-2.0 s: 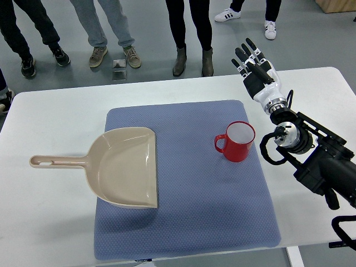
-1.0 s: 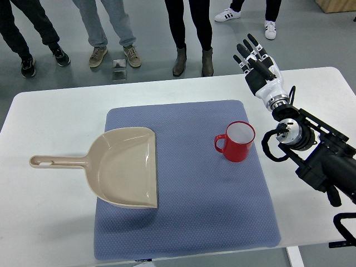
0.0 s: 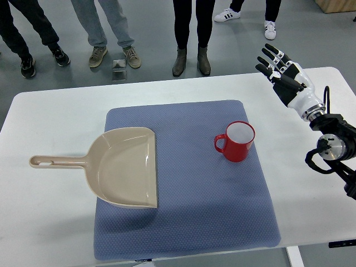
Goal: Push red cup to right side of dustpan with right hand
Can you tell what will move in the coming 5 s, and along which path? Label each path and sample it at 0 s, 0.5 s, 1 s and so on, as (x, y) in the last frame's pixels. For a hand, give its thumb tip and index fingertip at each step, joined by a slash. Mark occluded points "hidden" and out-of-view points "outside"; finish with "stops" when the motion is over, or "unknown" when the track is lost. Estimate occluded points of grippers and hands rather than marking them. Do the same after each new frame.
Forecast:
black and white robot hand: (273, 79)/(266, 45) (254, 105)/(253, 71) (246, 117)/(247, 83) (239, 130)/(240, 95) (237, 136)/(238, 101) (236, 139)/(237, 103) (233, 143)/(233, 107) (231, 146)/(230, 110) (228, 147)/(229, 112) (225, 149)/(227, 115) (224, 144)/(228, 111)

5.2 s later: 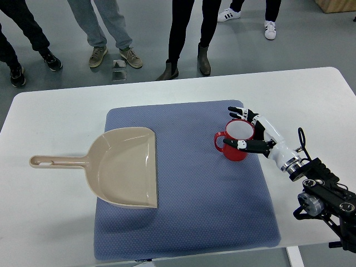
red cup: (237, 140) (236, 141) (233, 143) (230, 144) (220, 147) (209, 150) (200, 155) (196, 159) (189, 164) (177, 172) (172, 176)
black and white robot hand: (224, 141)/(229, 108) (221, 142)/(226, 110) (219, 145)/(224, 114) (216, 147)/(221, 116) (208, 149)/(212, 118) (198, 151)/(201, 120) (192, 158)/(193, 126) (188, 162)/(188, 129) (180, 169)/(180, 135) (169, 178)/(167, 143) (164, 182)/(161, 148)

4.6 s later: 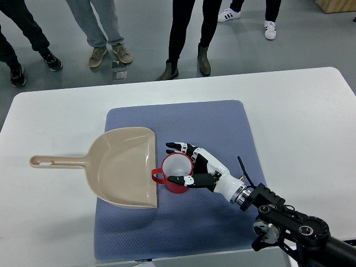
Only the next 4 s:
red cup: (176, 173) (171, 177) (164, 181) (166, 179) (169, 177) (172, 176) (169, 178) stops
black and white robot hand: (168, 179)/(166, 144) (164, 183)/(160, 149) (157, 189)/(153, 153) (160, 181)/(156, 147) (166, 177)/(162, 143) (170, 174)/(166, 140) (170, 167)/(166, 131) (191, 133)/(189, 98) (242, 85)/(236, 52)

